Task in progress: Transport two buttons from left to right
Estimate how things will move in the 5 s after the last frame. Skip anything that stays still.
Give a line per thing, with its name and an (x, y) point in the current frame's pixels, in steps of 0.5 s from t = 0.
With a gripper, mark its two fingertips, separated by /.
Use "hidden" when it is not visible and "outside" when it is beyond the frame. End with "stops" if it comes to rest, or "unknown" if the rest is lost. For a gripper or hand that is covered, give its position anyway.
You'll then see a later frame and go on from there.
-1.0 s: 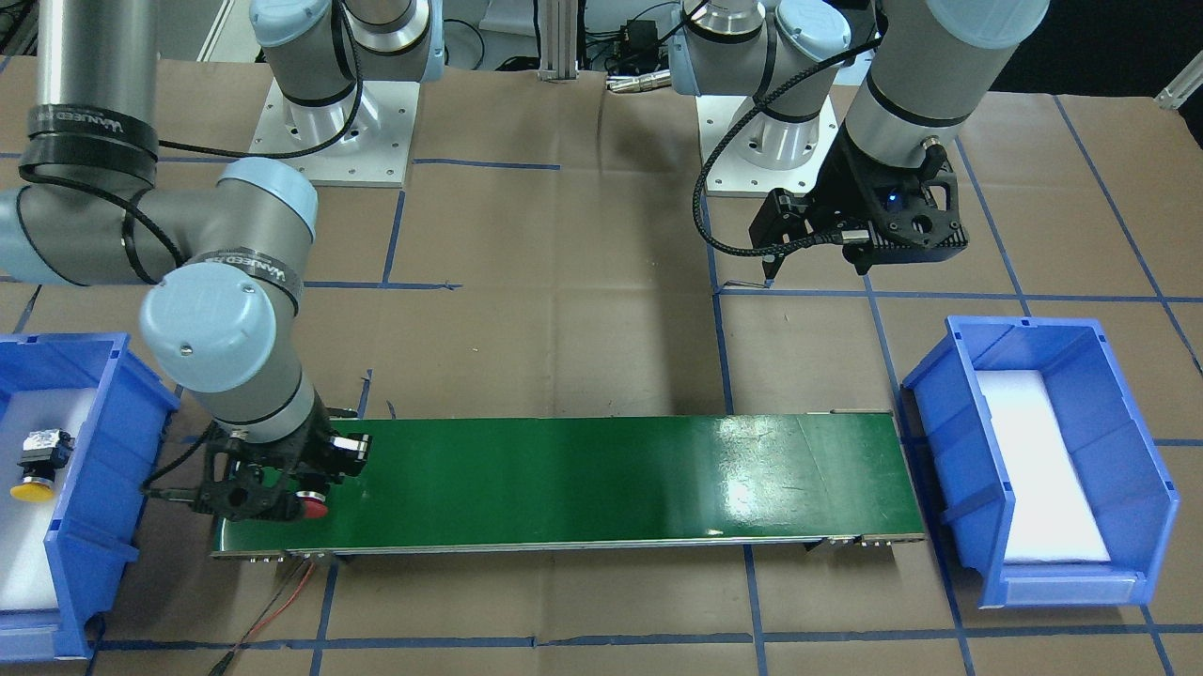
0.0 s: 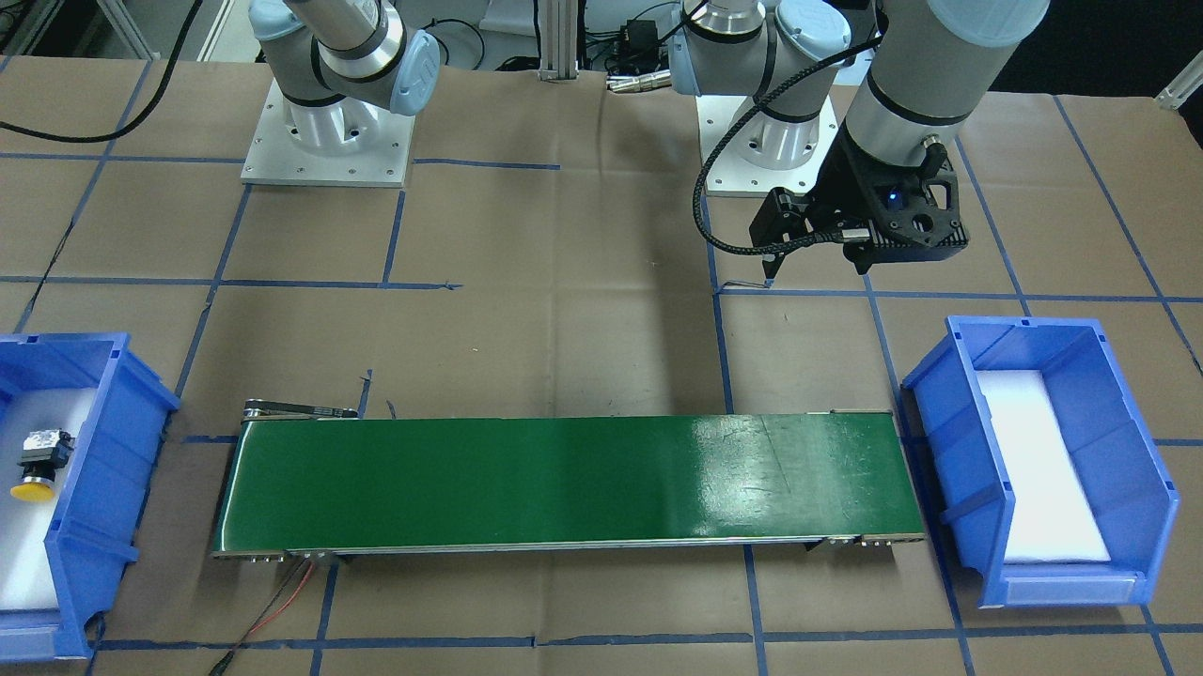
robot's right gripper: outside outside (21, 532)/outside (38, 534)/outside (46, 537)/outside (35, 524)/outside (25, 413)/outside (127, 262)/(39, 258) (254, 230)/(168, 219) (333, 222)/(243, 208) (338, 223)/(250, 209)

